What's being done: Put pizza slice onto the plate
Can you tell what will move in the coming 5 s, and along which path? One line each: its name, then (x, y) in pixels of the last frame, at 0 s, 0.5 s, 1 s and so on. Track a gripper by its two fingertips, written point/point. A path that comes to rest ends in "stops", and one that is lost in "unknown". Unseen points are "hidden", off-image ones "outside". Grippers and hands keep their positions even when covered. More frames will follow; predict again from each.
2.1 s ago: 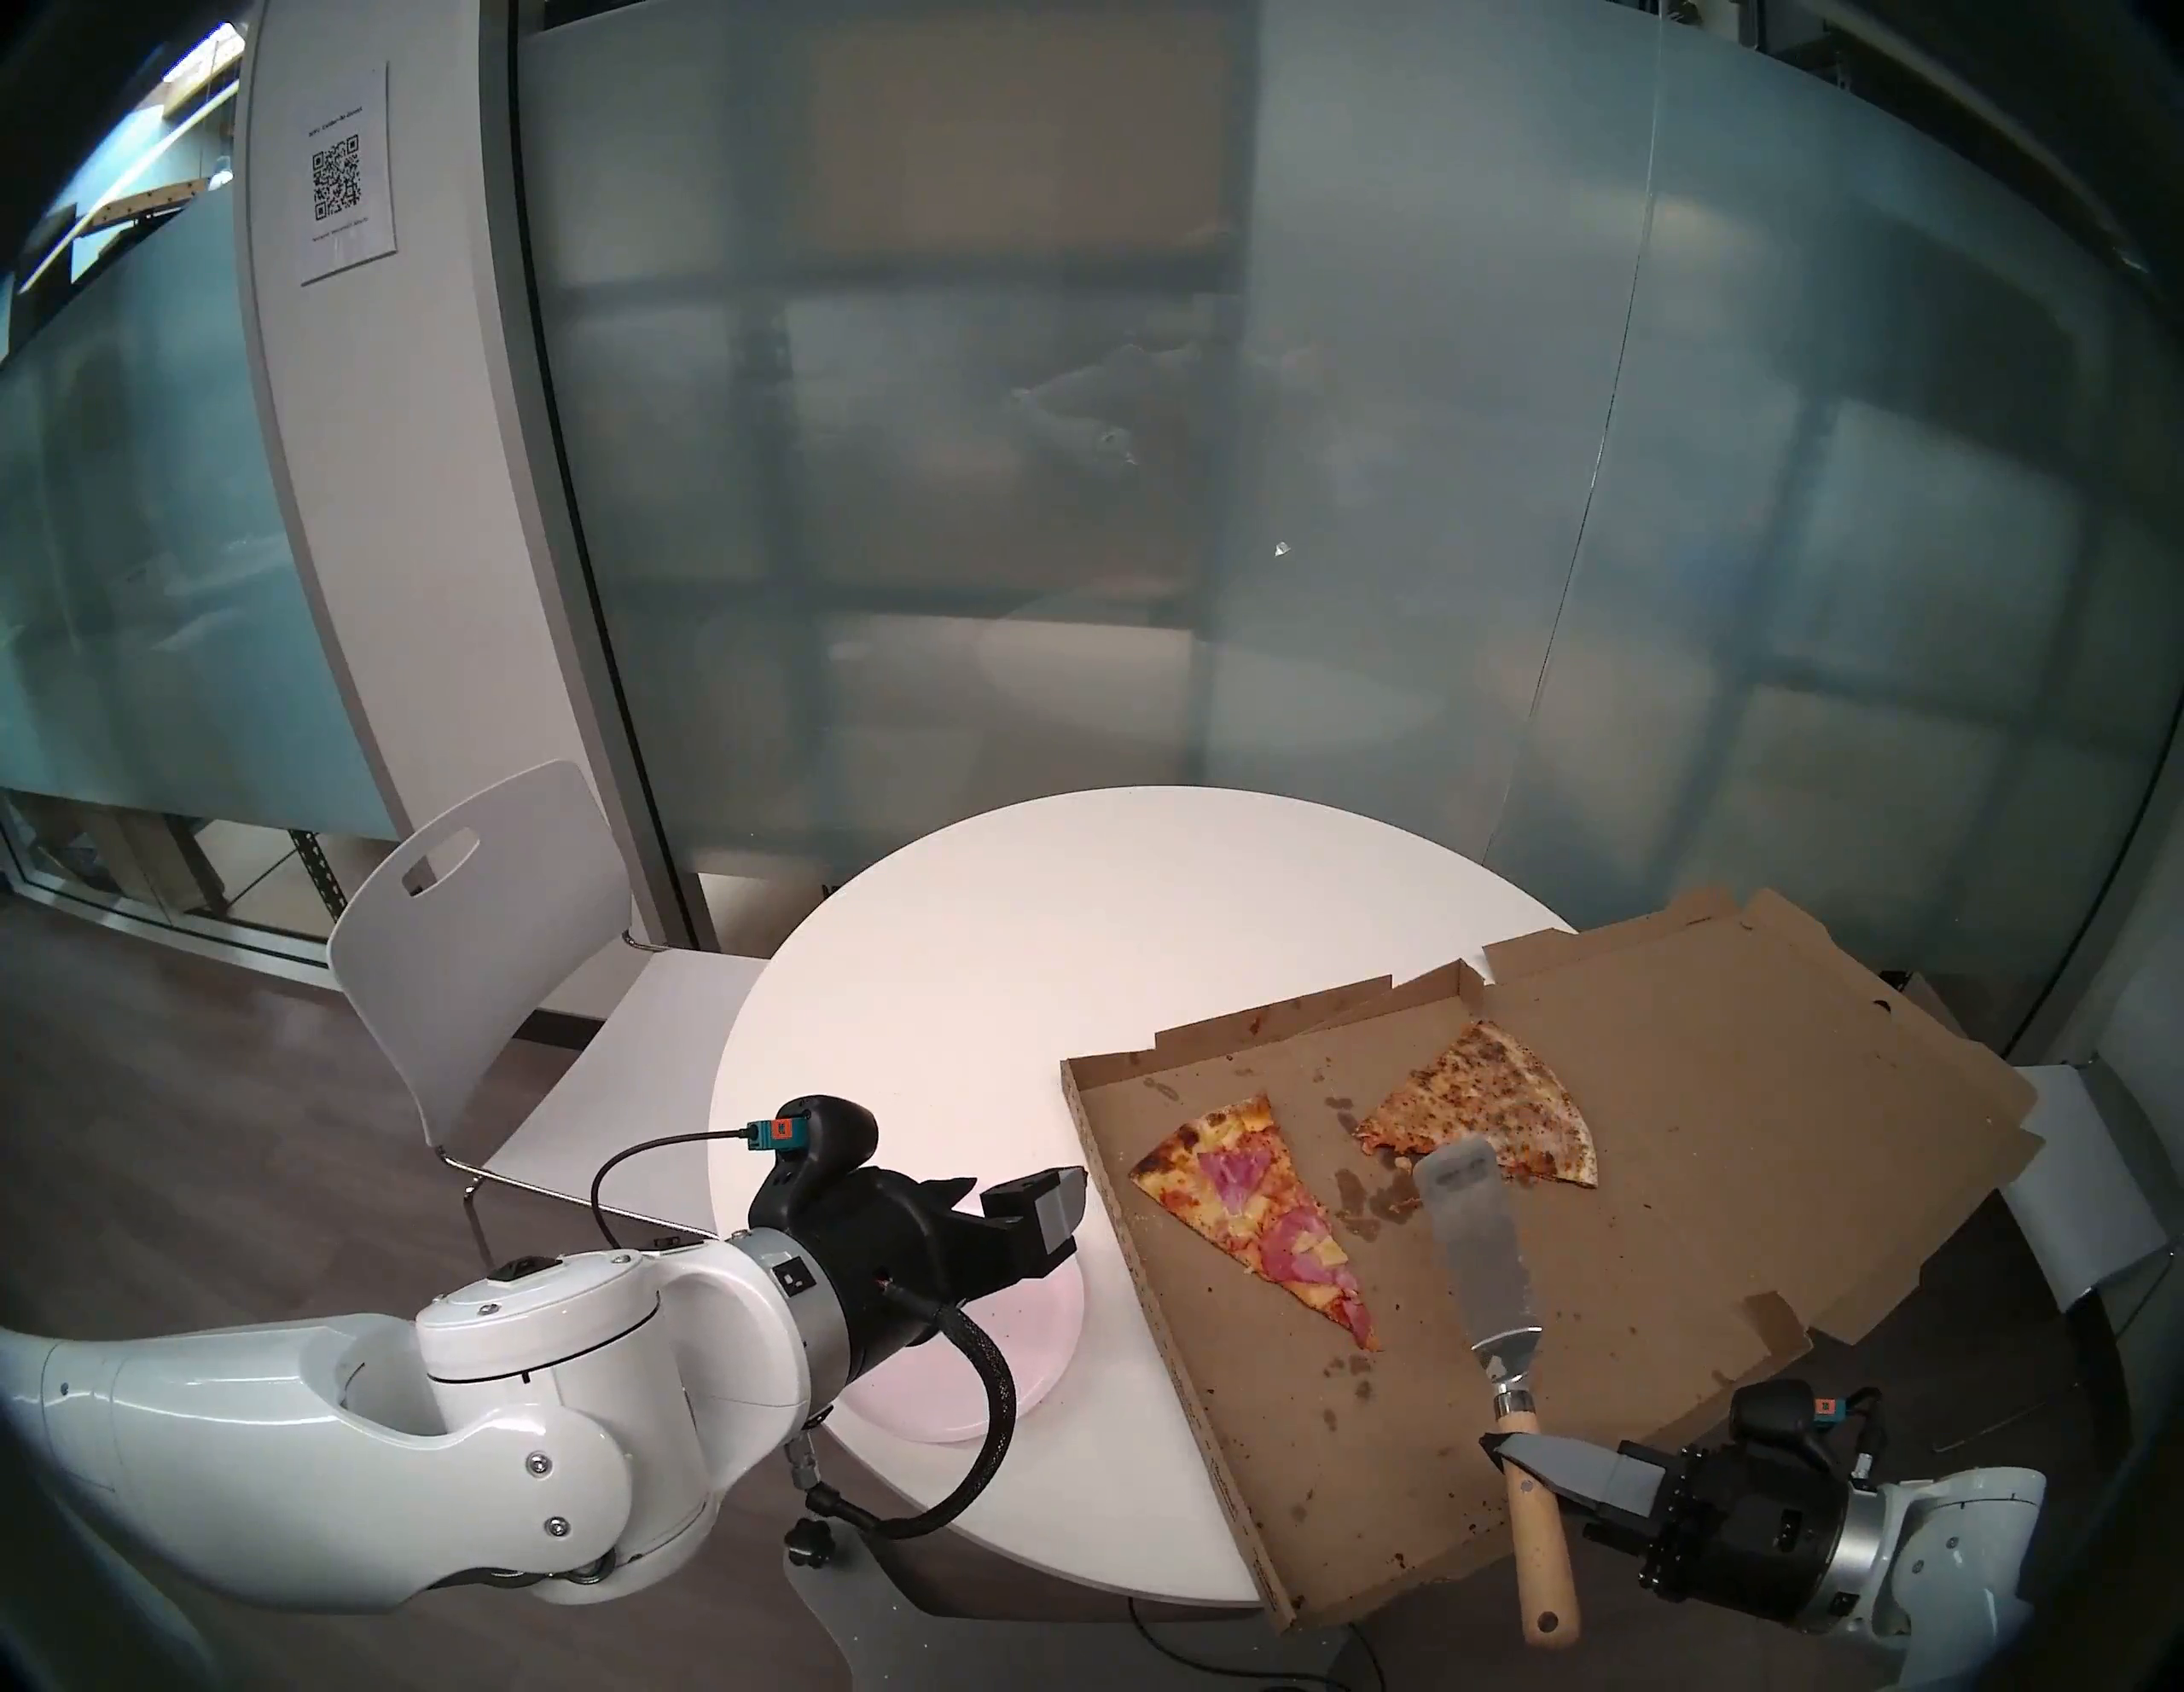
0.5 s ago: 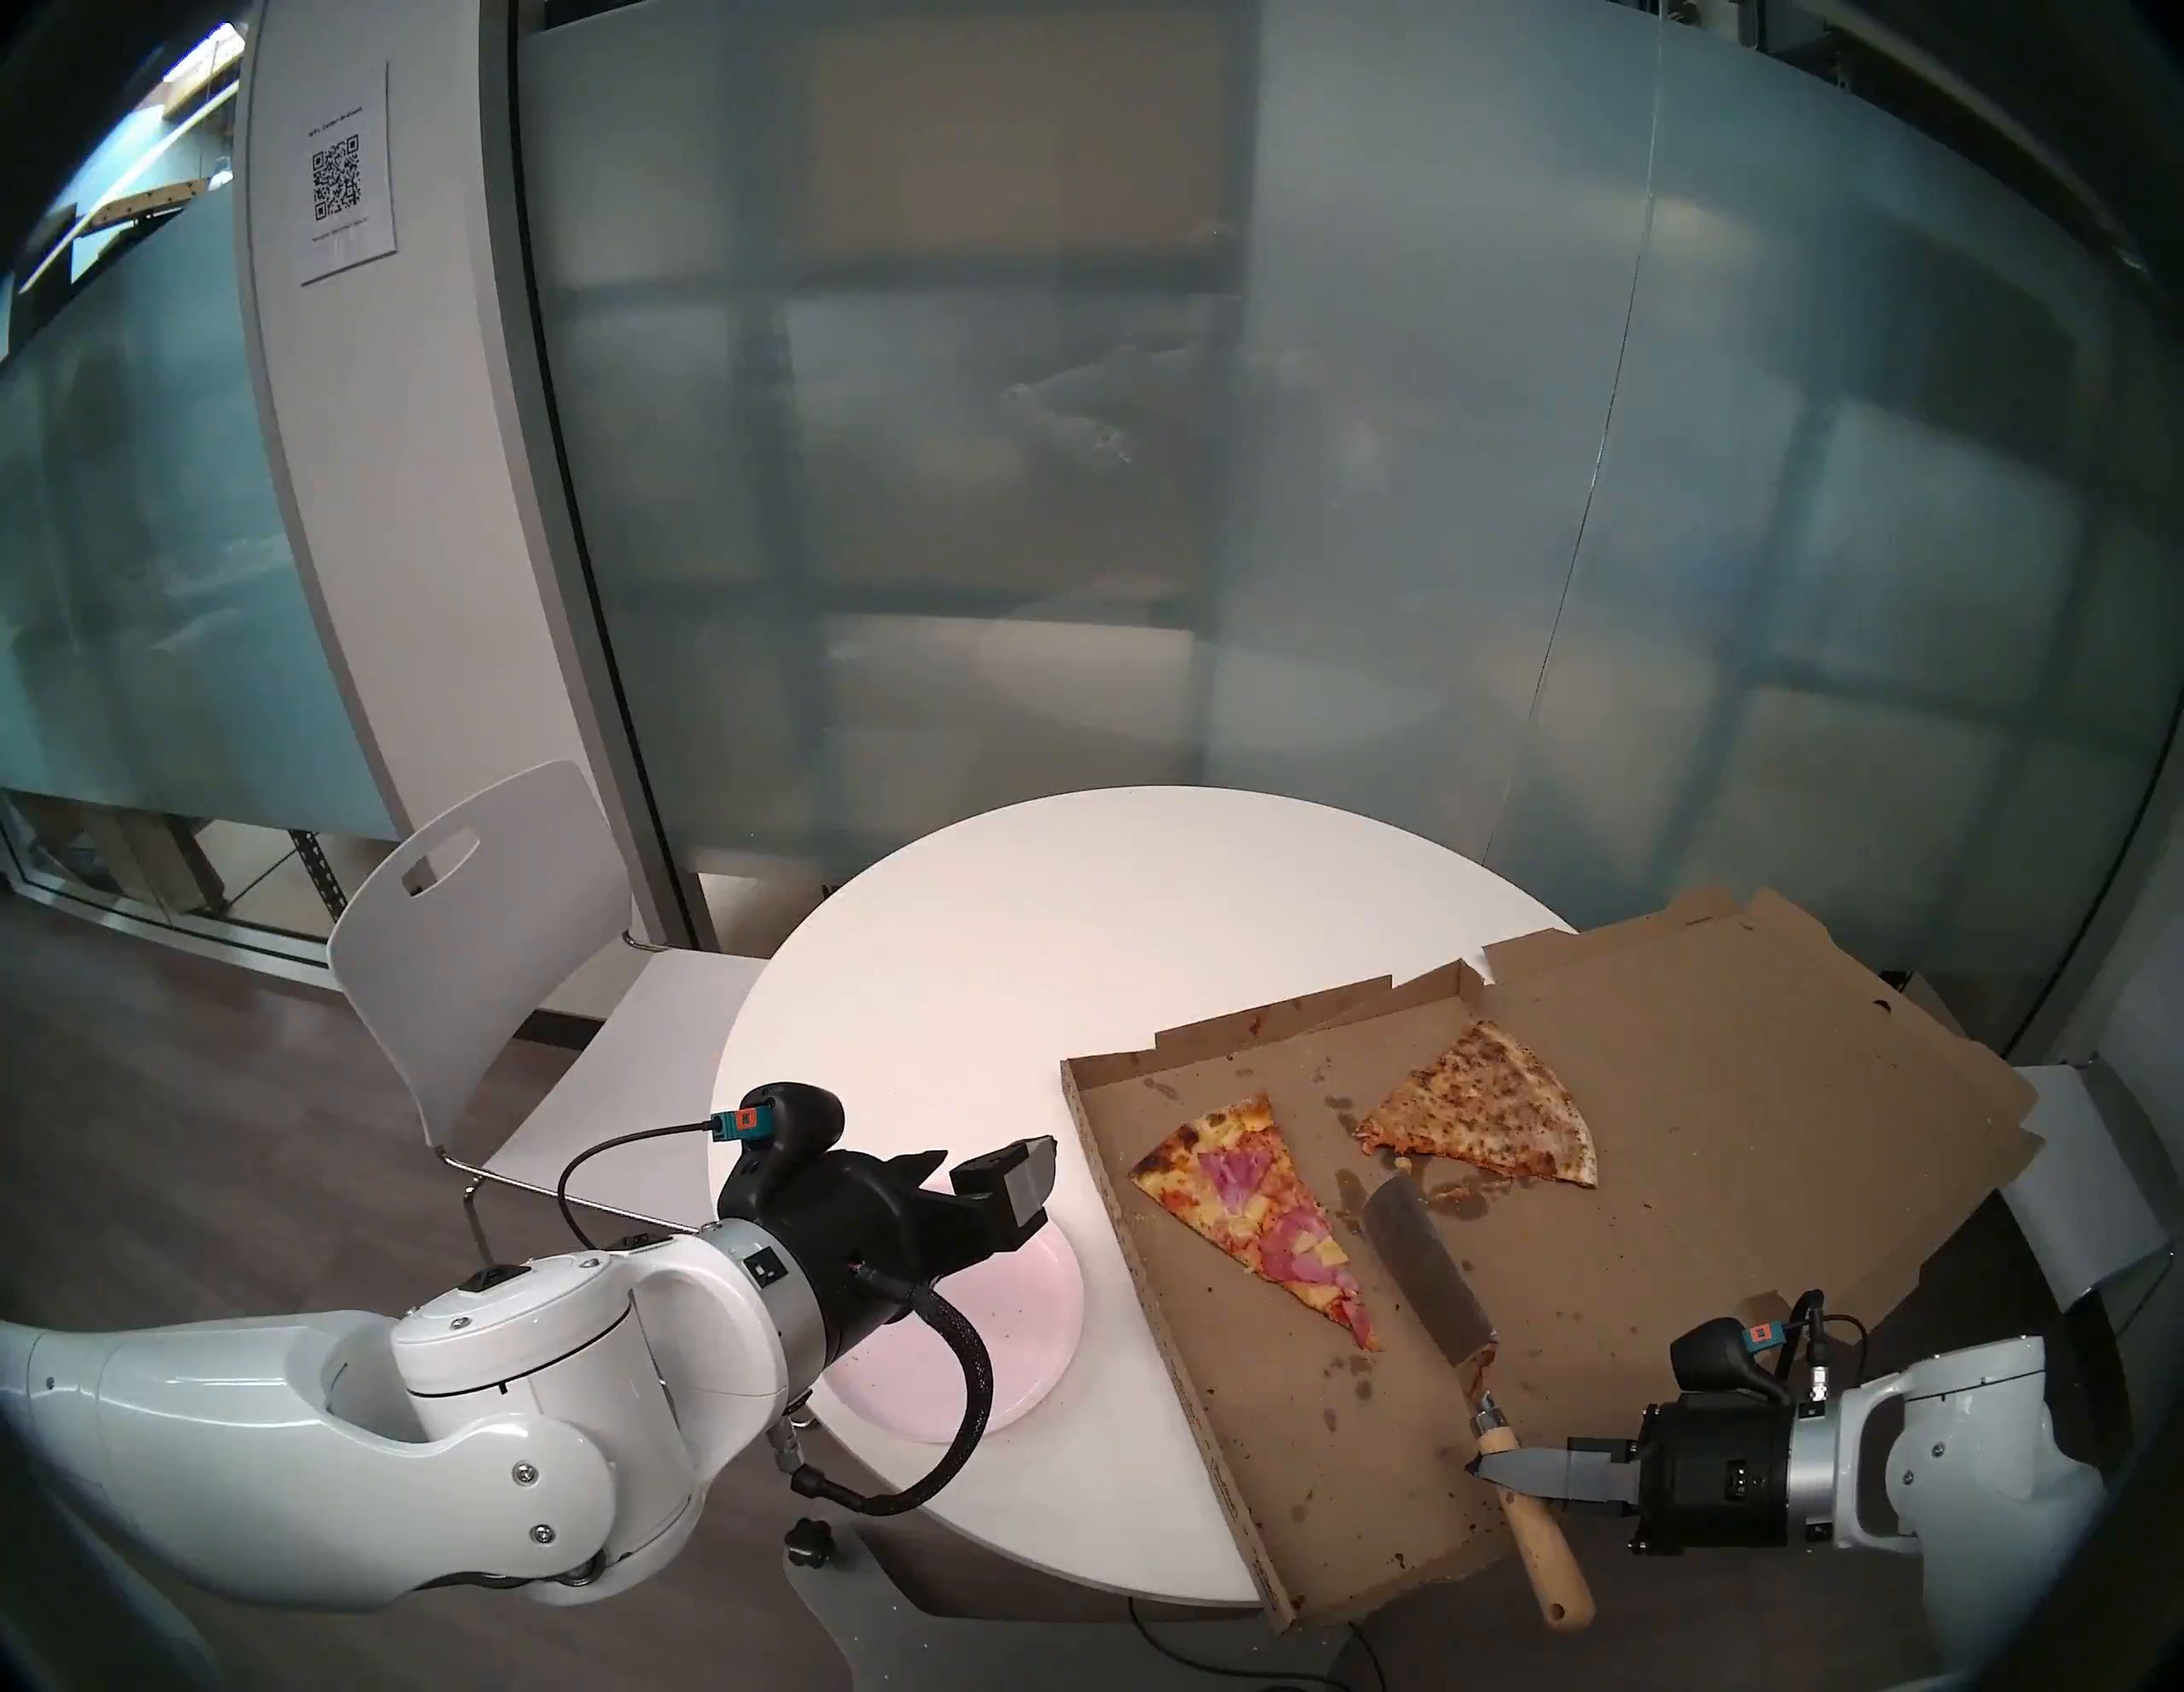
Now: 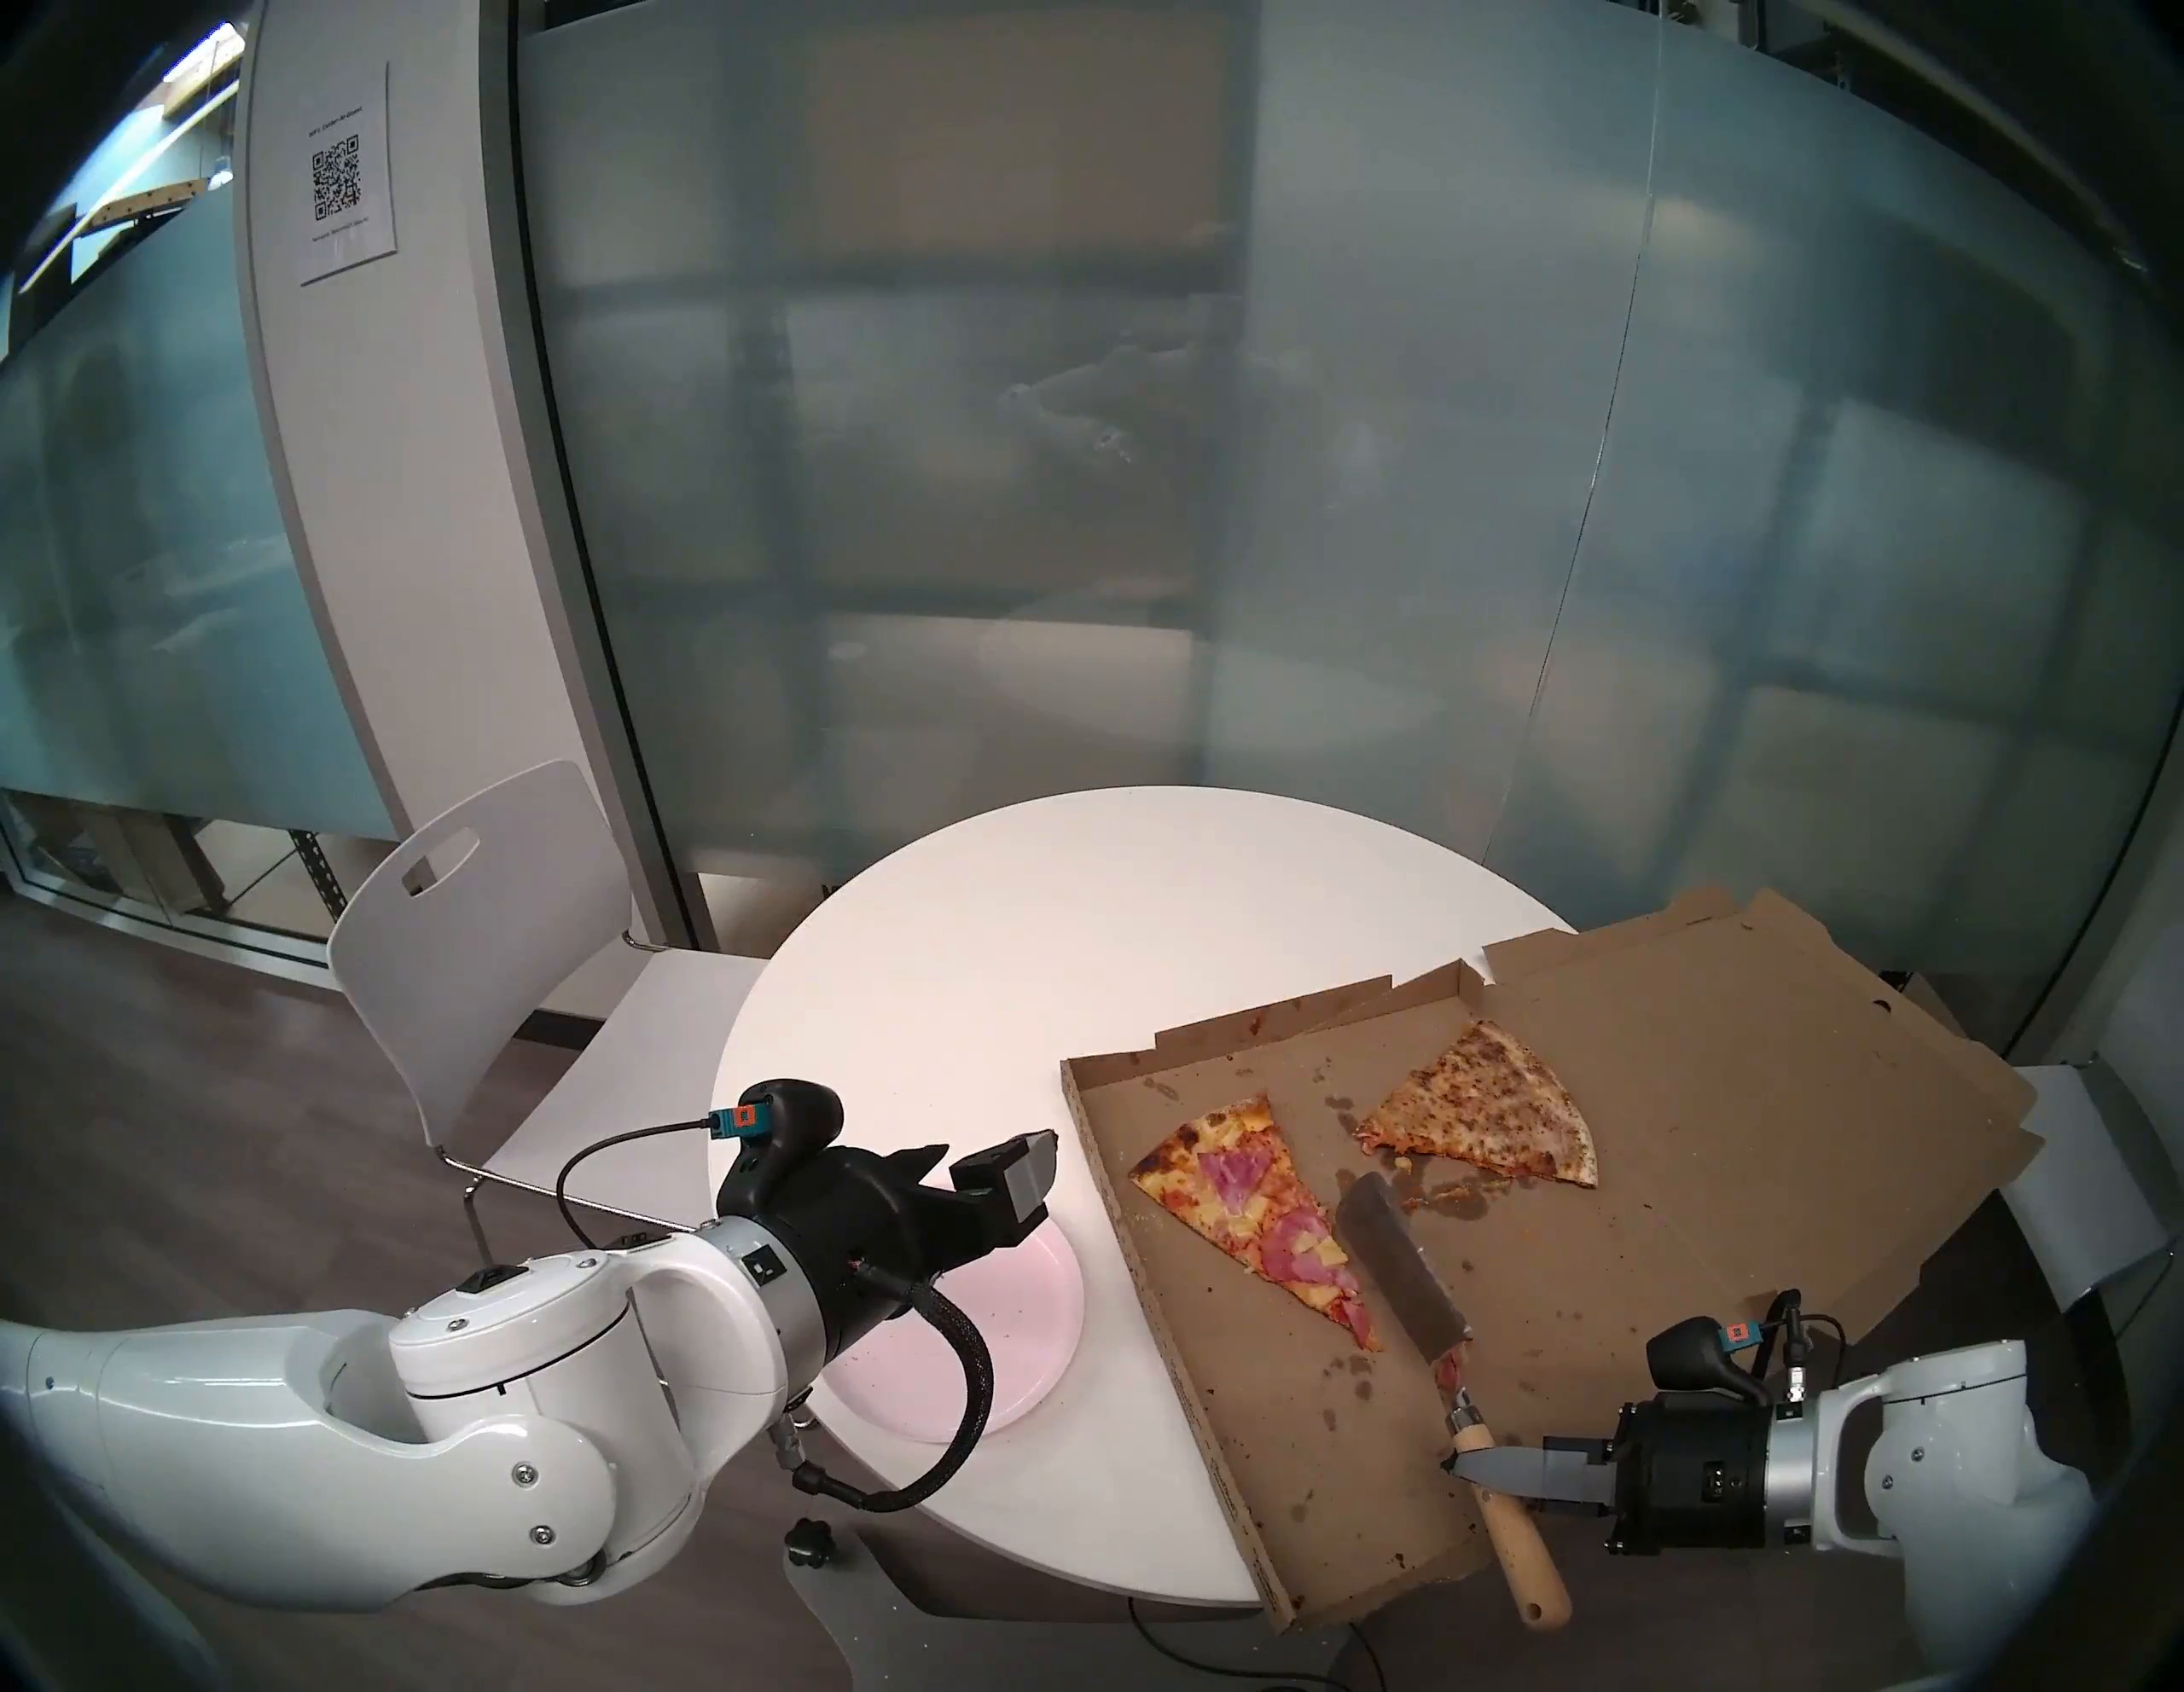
metal spatula with wooden handle: (1443, 1371) (1437, 1361) (1444, 1356) (1452, 1352) (1458, 1350) (1463, 1348) (1464, 1348) (1464, 1348) (1464, 1348) (1458, 1337) (1455, 1318)
robot's right gripper: (1457, 1460)/(1450, 1460) (1453, 1446)/(1445, 1446) (1463, 1435)/(1446, 1433) (1481, 1422)/(1444, 1418) (1513, 1406)/(1455, 1407) (1548, 1406)/(1480, 1420) (1560, 1440)/(1482, 1476) (1556, 1455)/(1480, 1503) (1558, 1461)/(1483, 1515) (1565, 1437)/(1499, 1487) (1545, 1452)/(1515, 1475)

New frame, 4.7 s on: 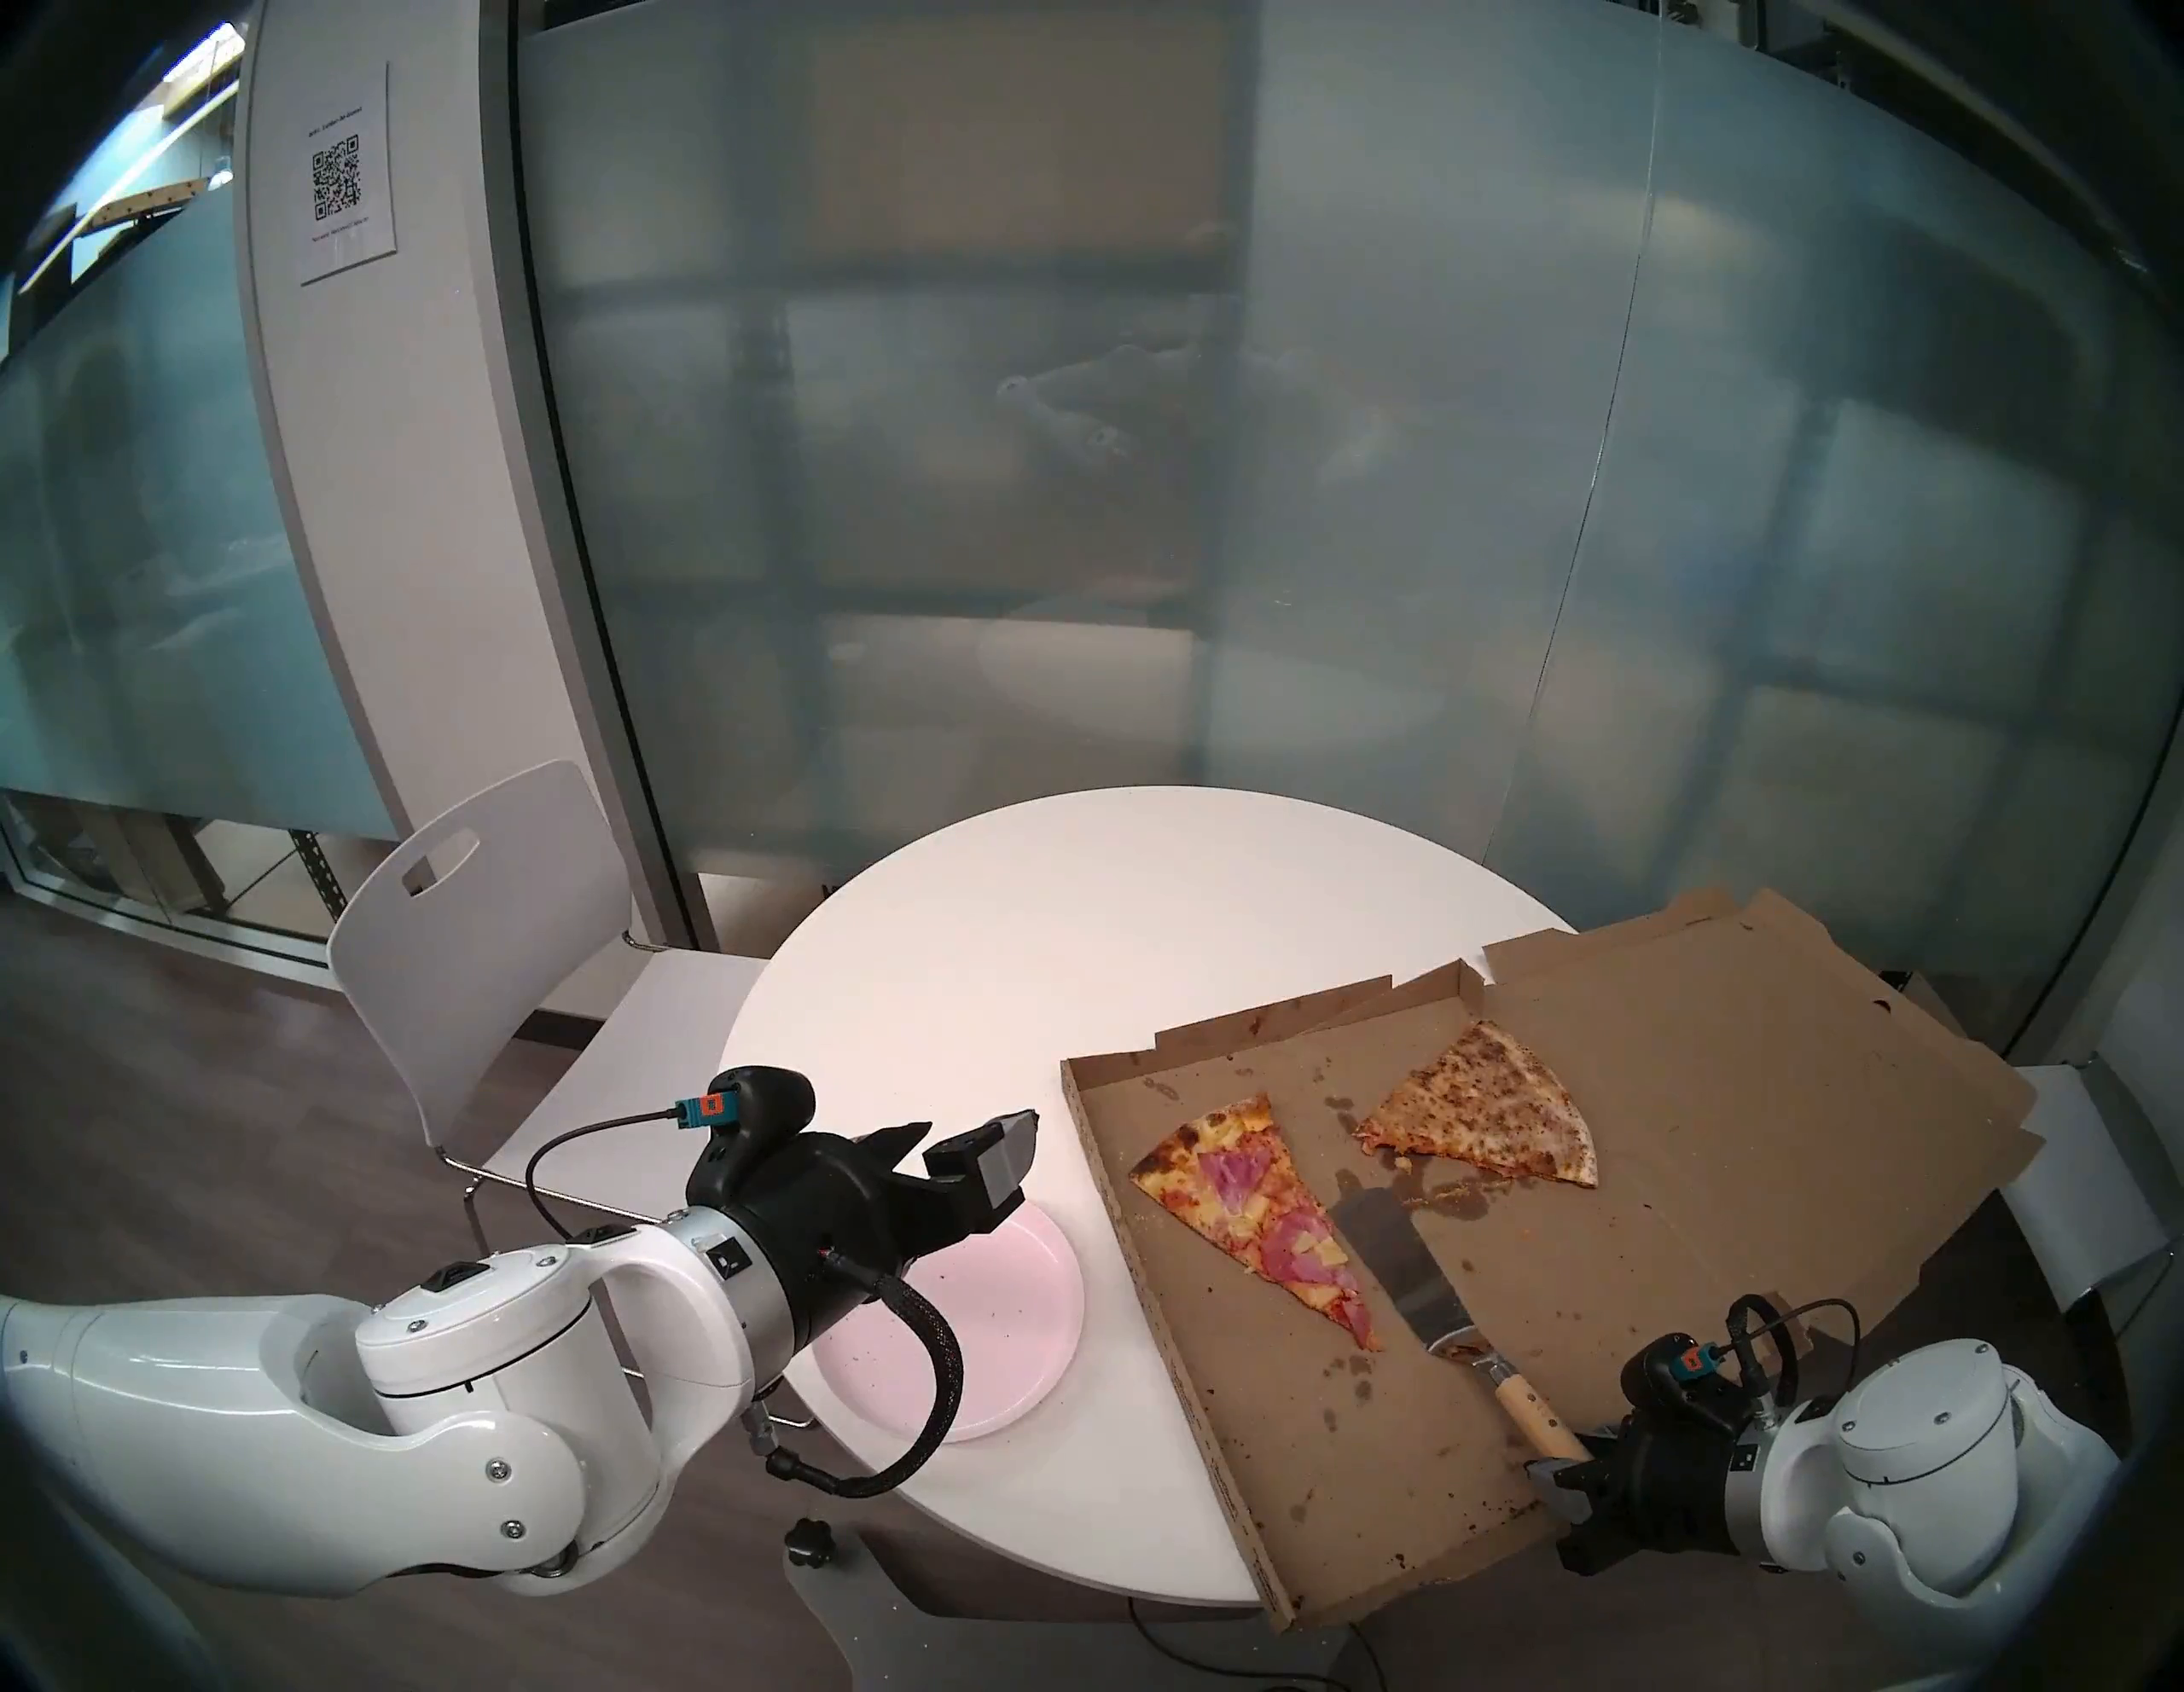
metal spatula with wooden handle: (1454, 1330) (1456, 1310) (1463, 1295) (1491, 1307) (1483, 1309) (1466, 1301) (1448, 1290) (1437, 1287) (1431, 1289) (1414, 1283) (1388, 1284)
ham and pineapple pizza slice: (1256, 1211) (1254, 1209) (1252, 1208) (1252, 1208) (1252, 1208) (1241, 1206) (1227, 1205) (1219, 1205) (1216, 1207) (1201, 1205) (1183, 1205)
robot's left gripper: (926, 1125)/(1029, 1111) (924, 1125)/(1027, 1110) (924, 1131)/(1026, 1115) (925, 1172)/(1030, 1156) (935, 1184)/(1042, 1165) (918, 1163)/(1025, 1140) (889, 1154)/(997, 1128) (876, 1148)/(983, 1122) (867, 1143)/(974, 1117) (855, 1140)/(962, 1113) (827, 1134)/(931, 1105)
robot's right gripper: (1569, 1432)/(1503, 1482) (1543, 1452)/(1526, 1465) (1577, 1414)/(1561, 1427) (1605, 1421)/(1591, 1433) (1606, 1413)/(1595, 1426) (1574, 1419)/(1564, 1433) (1567, 1392)/(1557, 1406) (1581, 1371)/(1573, 1385) (1568, 1386)/(1560, 1401) (1554, 1359)/(1547, 1375) (1533, 1364)/(1526, 1380)

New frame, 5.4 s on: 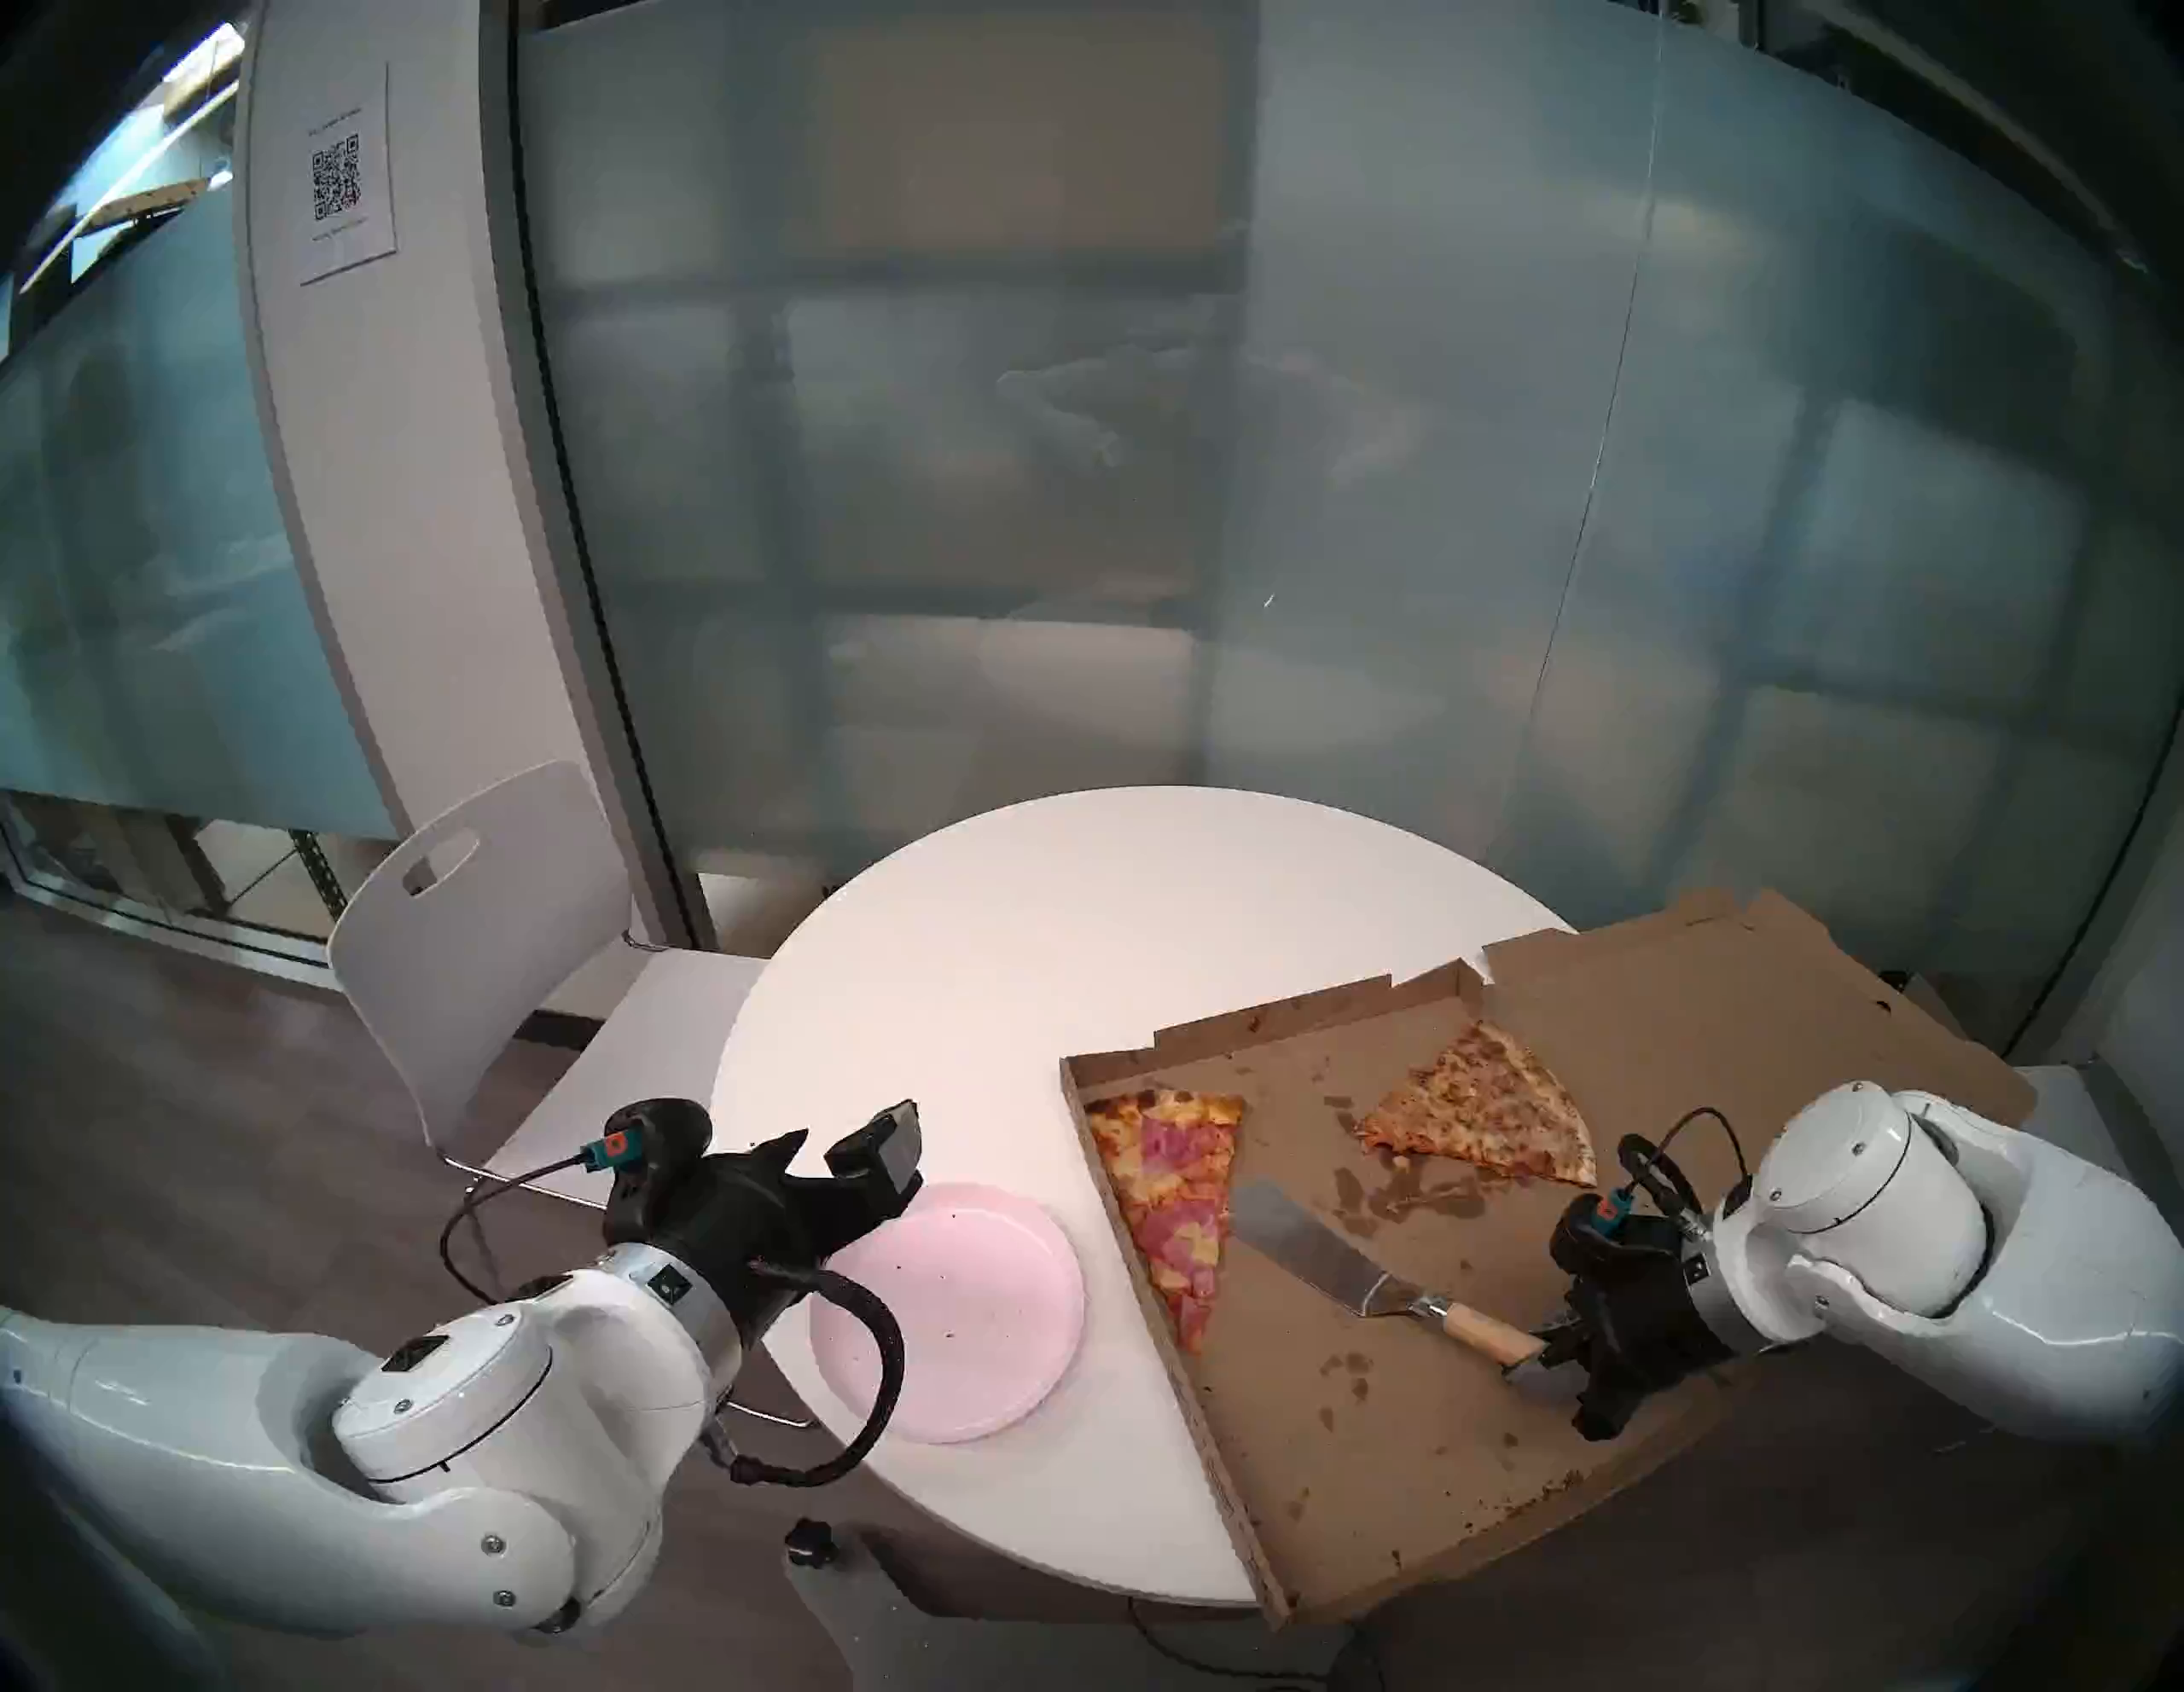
metal spatula with wooden handle: (1368, 1276) (1348, 1259) (1333, 1249) (1324, 1242) (1310, 1245) (1310, 1242) (1321, 1252) (1331, 1249) stops
ham and pineapple pizza slice: (1167, 1194) (1153, 1180) (1144, 1167) stops
cheese pizza slice: (1488, 1112) (1474, 1109) (1464, 1104) stops
robot's left gripper: (802, 1132)/(906, 1101) (790, 1132)/(893, 1100) (810, 1143)/(919, 1127) (891, 1073)/(908, 1076) (973, 1091)/(976, 1093) (1026, 1148)/(1029, 1151) (1050, 1160)/(1053, 1163) (1058, 1165)/(1061, 1168) stops
robot's right gripper: (1507, 1355)/(1499, 1371) (1483, 1325)/(1476, 1341) (1464, 1321)/(1458, 1336) (1458, 1329)/(1452, 1343) (1450, 1323)/(1445, 1338) (1452, 1313)/(1447, 1327) (1470, 1321)/(1465, 1336) (1480, 1325)/(1475, 1339) (1477, 1325)/(1472, 1339) (1480, 1316)/(1474, 1330) (1478, 1303)/(1473, 1317)

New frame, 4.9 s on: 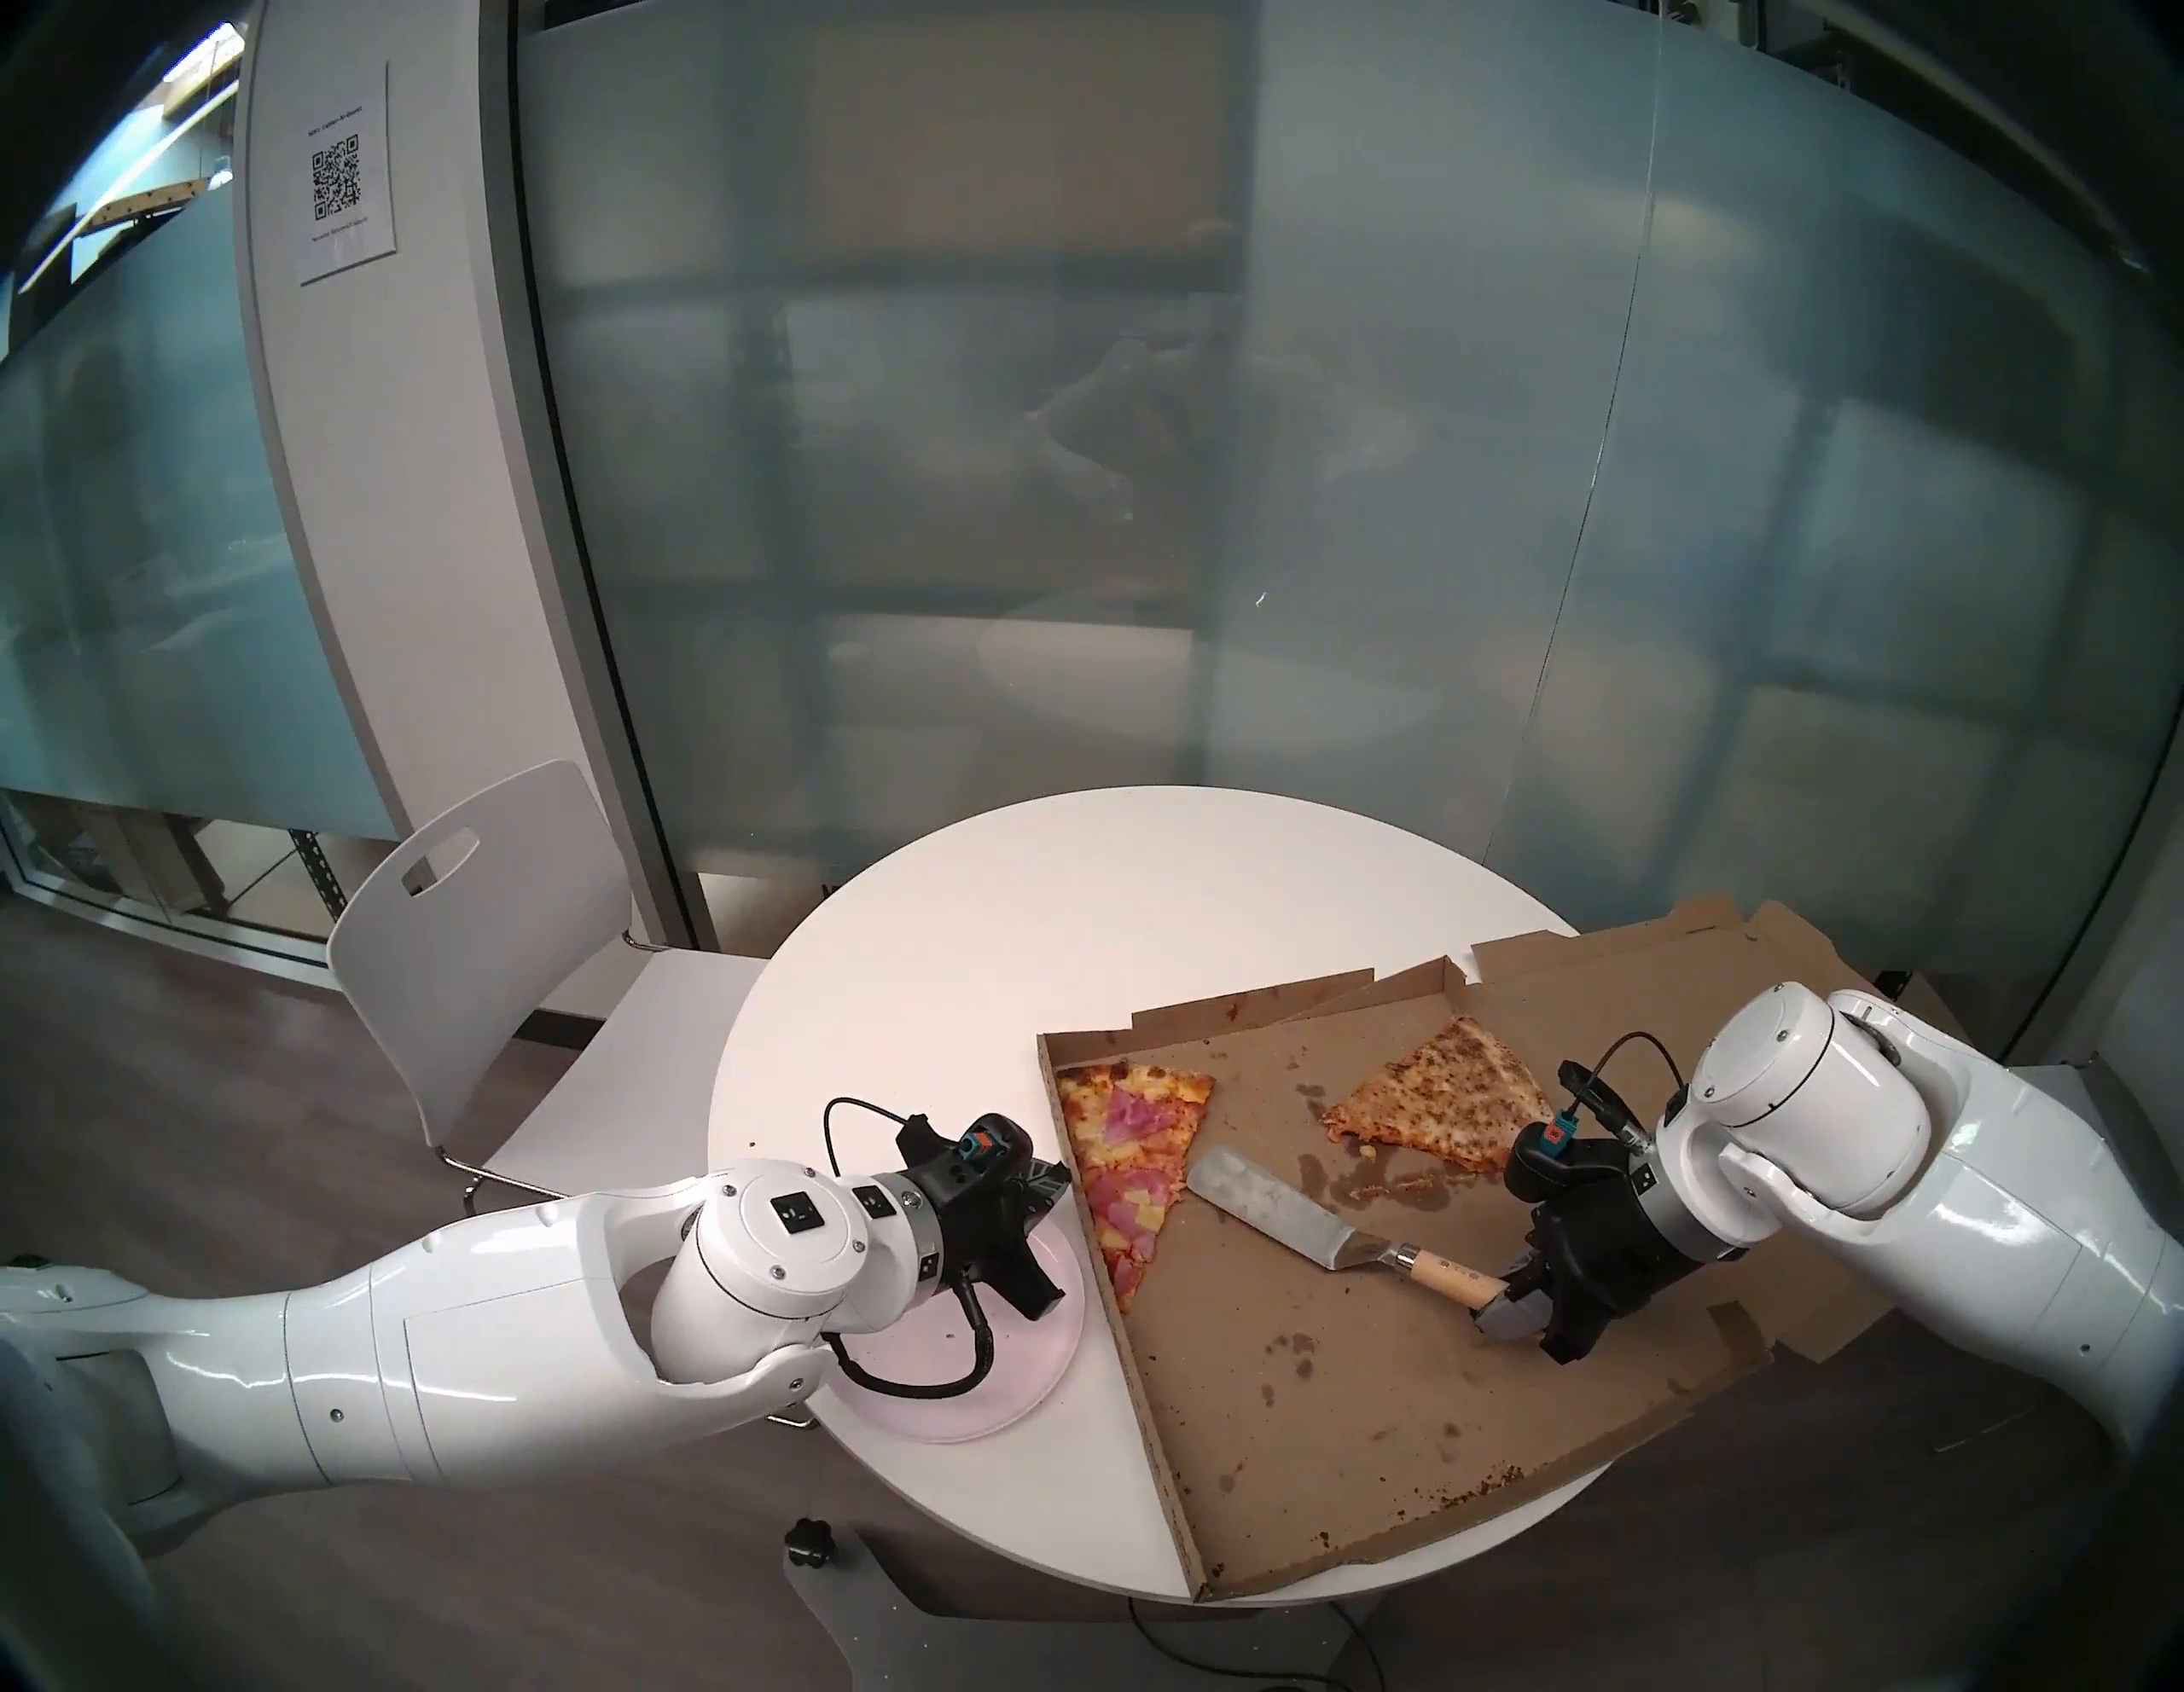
metal spatula with wooden handle: (1338, 1235) (1335, 1238) (1334, 1238) (1344, 1224) (1346, 1214) (1330, 1217) (1304, 1215) (1271, 1205) (1242, 1201) stops
robot's left gripper: (1066, 1173)/(1068, 1175) (1075, 1184)/(1077, 1187) (1083, 1203)/(1086, 1205) (1090, 1220)/(1092, 1222) (1093, 1220)/(1096, 1222) (1094, 1223)/(1096, 1226) (1087, 1224)/(1089, 1227) (1078, 1227)/(1080, 1230) (1074, 1228)/(1076, 1231) (1060, 1227)/(1063, 1229) (1030, 1221)/(1033, 1224)
robot's right gripper: (1479, 1305)/(1473, 1319) (1477, 1306)/(1473, 1320) (1481, 1306)/(1476, 1320) (1492, 1296)/(1487, 1309) (1479, 1263)/(1474, 1276) (1469, 1279)/(1465, 1293) (1441, 1272)/(1437, 1285) (1404, 1259)/(1400, 1272) (1366, 1250)/(1362, 1262) stops

